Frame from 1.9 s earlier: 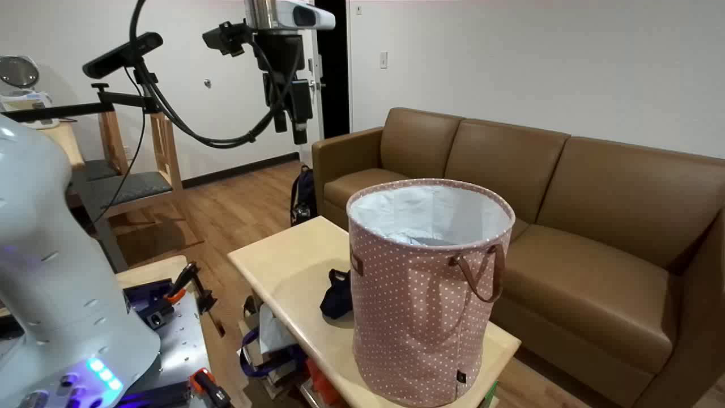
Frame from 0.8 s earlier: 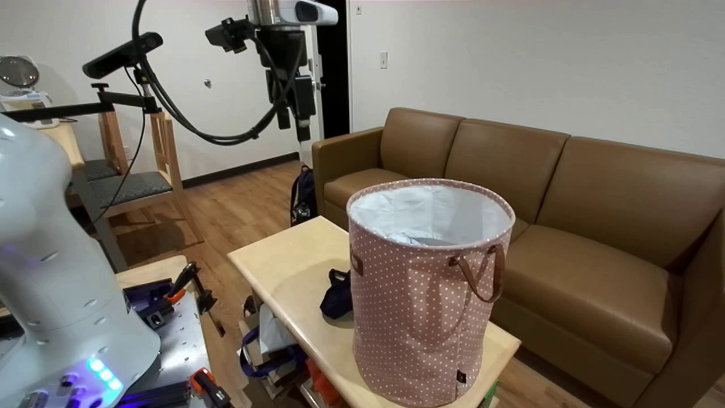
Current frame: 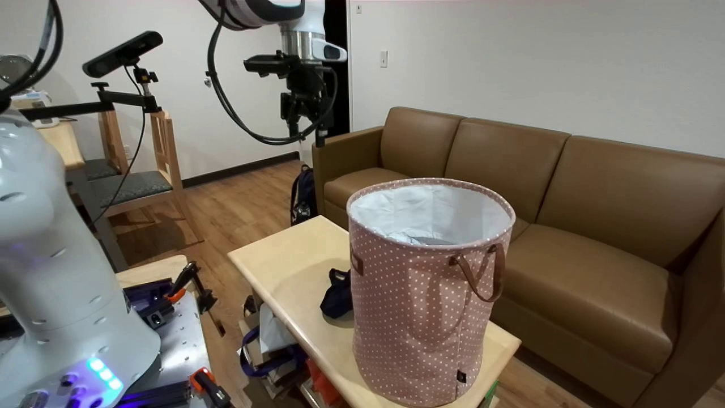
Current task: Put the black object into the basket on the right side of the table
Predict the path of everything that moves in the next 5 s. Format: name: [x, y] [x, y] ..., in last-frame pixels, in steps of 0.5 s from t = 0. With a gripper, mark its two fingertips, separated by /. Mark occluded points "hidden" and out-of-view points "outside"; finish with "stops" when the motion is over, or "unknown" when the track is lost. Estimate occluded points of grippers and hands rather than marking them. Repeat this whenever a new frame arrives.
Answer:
gripper: [320, 147]/[297, 141] [321, 154]/[295, 151] [317, 184]/[293, 179] [322, 205]/[299, 199] [335, 208]/[310, 211] [341, 210]/[316, 216] [346, 220]/[320, 227] [350, 222]/[324, 232] [359, 241]/[334, 250] [362, 248]/[338, 257] [365, 262]/[342, 270]

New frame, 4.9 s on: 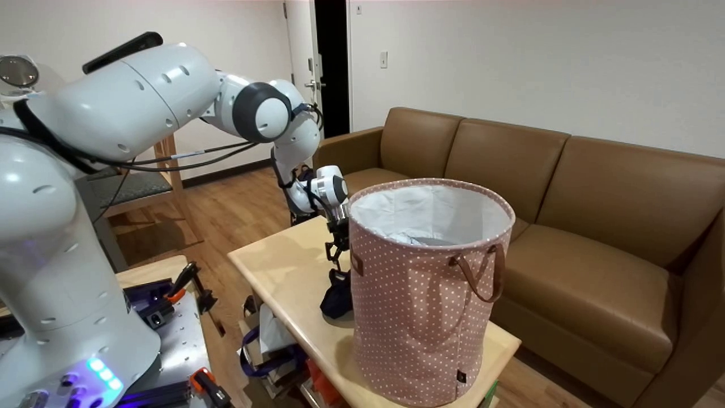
black cloth: [352, 291] [352, 291] [352, 292] [352, 291] [354, 282] [363, 252] [370, 228] [370, 207] [374, 170] [387, 173] [395, 178]
gripper: [364, 263]/[341, 270] [368, 264]/[345, 272] [371, 285]/[349, 292] [367, 285]/[356, 289] [359, 273]/[356, 274] [368, 228]/[365, 229] [371, 201]/[368, 202] [369, 186]/[366, 187] [375, 146]/[372, 147] [383, 160]/[380, 160] [383, 138]/[380, 139]

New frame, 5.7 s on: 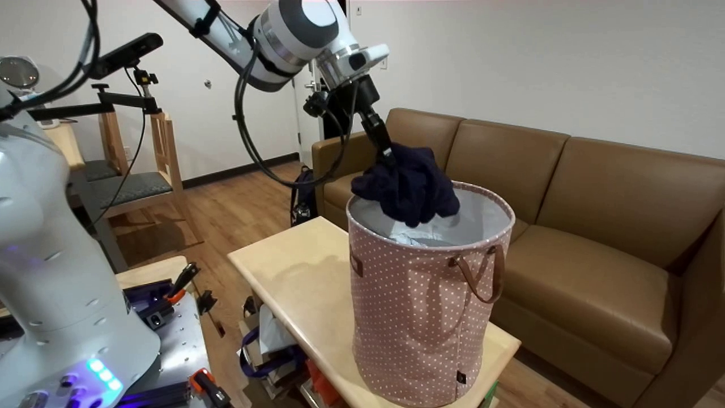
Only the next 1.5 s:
black cloth: [407, 185] [413, 246] [410, 257] [411, 258]
gripper: [394, 164]/[393, 163] [402, 245]/[402, 242] [401, 230]/[395, 220] [403, 175]/[390, 163]

